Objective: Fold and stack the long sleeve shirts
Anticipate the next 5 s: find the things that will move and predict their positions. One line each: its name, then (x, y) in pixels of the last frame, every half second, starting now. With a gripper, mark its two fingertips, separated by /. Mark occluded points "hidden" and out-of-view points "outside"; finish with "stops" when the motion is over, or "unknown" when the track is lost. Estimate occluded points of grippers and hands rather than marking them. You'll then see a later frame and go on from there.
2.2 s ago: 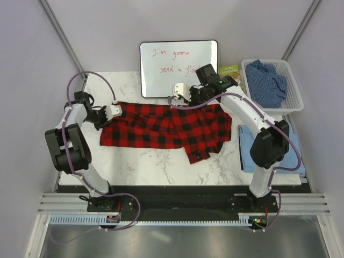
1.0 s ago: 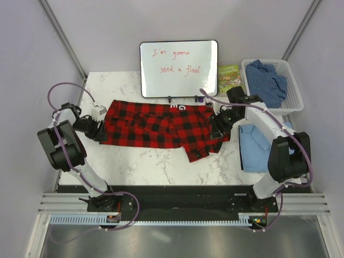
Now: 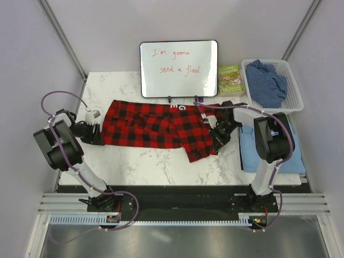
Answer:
robot's left gripper: (99, 143)/(104, 144) (102, 147)/(102, 147) (96, 149)/(101, 152) (117, 125)/(122, 134) (118, 131)/(124, 139) (118, 131)/(123, 139) (118, 131)/(123, 139) (118, 131)/(123, 139) (118, 131)/(123, 139) (118, 131)/(124, 139) (148, 124)/(151, 143)
robot's right gripper: (215, 152)/(215, 152) (218, 150)/(218, 150) (217, 157)/(220, 154) (200, 116)/(204, 112) (187, 117)/(193, 110) (189, 115)/(190, 113) (190, 117)/(191, 115) (189, 115)/(189, 115) (183, 112)/(183, 112) (182, 106)/(182, 106) (191, 109)/(198, 103)

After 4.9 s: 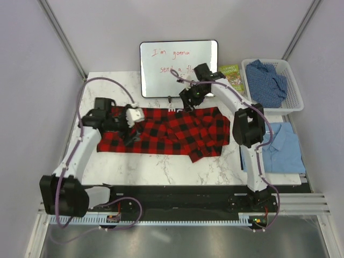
robot's left gripper: (134, 122)/(140, 138) (182, 133)/(181, 153) (202, 158)/(202, 164) (200, 156)/(201, 160) (200, 158)/(200, 158) (198, 157)/(198, 163) (195, 157)/(196, 161) (194, 163)/(194, 163) (167, 145)/(167, 145) (142, 136)/(142, 136) (128, 132)/(128, 132)
robot's right gripper: (185, 112)/(192, 105) (203, 108)/(211, 104) (211, 112)/(220, 110) (214, 111)/(223, 110) (213, 111)/(222, 110) (212, 111)/(222, 110) (212, 112)/(222, 110) (213, 112)/(222, 110) (212, 110)/(222, 109) (210, 112)/(219, 110) (208, 115)/(218, 112)

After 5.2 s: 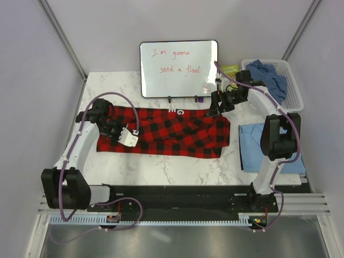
red and black plaid shirt: (166, 132) (166, 132) (166, 132) (166, 132) (166, 132) (166, 132) (166, 133) (166, 133) (167, 133) (173, 133) (177, 135)
robot's left gripper: (123, 133)/(123, 133) (116, 131)/(116, 131) (116, 119)/(115, 123) (117, 120)/(117, 125) (120, 128)/(121, 132) (118, 134)/(121, 138) (106, 118)/(114, 120) (101, 130)/(110, 129) (117, 130)/(123, 133) (138, 153)/(140, 157) (144, 140)/(146, 144)
robot's right gripper: (208, 116)/(217, 113) (207, 117)/(216, 114) (203, 120)/(212, 116) (189, 122)/(192, 120) (192, 137)/(194, 135) (196, 137)/(198, 135) (189, 126)/(192, 123) (184, 131)/(187, 128) (189, 136)/(191, 134) (204, 130)/(206, 128) (202, 126)/(204, 124)

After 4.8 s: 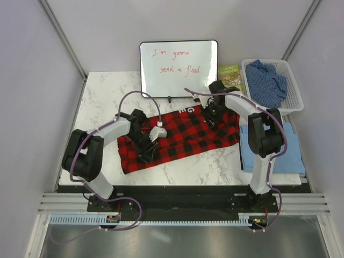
red and black plaid shirt: (177, 135) (176, 135) (175, 135) (175, 135) (175, 135) (175, 135) (176, 135) (180, 133) (191, 128) (194, 128) (196, 127)
robot's left gripper: (149, 159)/(151, 163) (131, 132)/(134, 135) (126, 146)/(129, 149) (115, 120)/(120, 122) (115, 123)/(121, 125) (118, 132)/(122, 133) (122, 136)/(122, 136) (137, 133)/(137, 133) (165, 116)/(165, 116) (183, 116)/(183, 116) (186, 115)/(186, 115)
robot's right gripper: (208, 127)/(211, 125) (193, 137)/(196, 135) (190, 139)/(192, 135) (152, 166)/(152, 157) (138, 176)/(137, 167) (138, 176)/(137, 170) (137, 169)/(137, 169) (144, 157)/(144, 157) (173, 140)/(173, 140) (193, 141)/(193, 141) (199, 141)/(199, 141)

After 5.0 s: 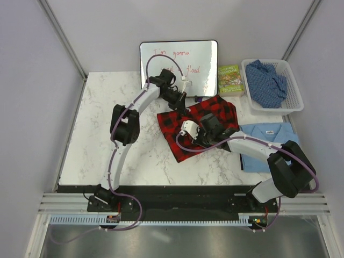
red and black plaid shirt: (197, 127) (197, 127) (198, 128) (193, 142) (179, 145) (168, 144) (168, 143) (168, 143) (170, 143) (178, 142) (182, 142)
robot's left gripper: (187, 116)/(187, 116) (169, 106)/(176, 109) (165, 124)/(167, 128) (161, 158)/(163, 165) (134, 123)/(138, 124) (135, 128)/(140, 128) (146, 134)/(150, 133) (143, 137)/(147, 136) (149, 148)/(152, 147) (162, 154)/(165, 153) (158, 143)/(162, 143)
robot's right gripper: (200, 141)/(200, 141) (207, 140)/(213, 129) (211, 133)/(216, 129) (210, 134)/(214, 131) (189, 136)/(191, 132) (184, 125)/(186, 120) (188, 119)/(191, 115) (187, 123)/(191, 116) (190, 137)/(193, 135) (203, 133)/(205, 131) (203, 134)/(208, 126)

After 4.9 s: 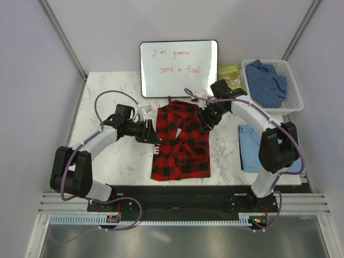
robot's left gripper: (157, 142)/(161, 143) (162, 142)/(166, 142) (161, 142)/(167, 143) (164, 142)/(164, 142) (158, 141)/(158, 141) (153, 139)/(158, 141) (173, 136)/(178, 142) (177, 138)/(180, 144) (153, 123)/(159, 129) (145, 125)/(152, 131) (153, 133)/(157, 140)
robot's right gripper: (203, 131)/(207, 125) (208, 148)/(212, 138) (209, 159)/(211, 147) (202, 157)/(204, 146) (202, 147)/(204, 142) (199, 146)/(207, 138) (197, 141)/(200, 139) (190, 138)/(194, 135) (177, 143)/(182, 143) (169, 136)/(170, 136) (184, 120)/(187, 118)

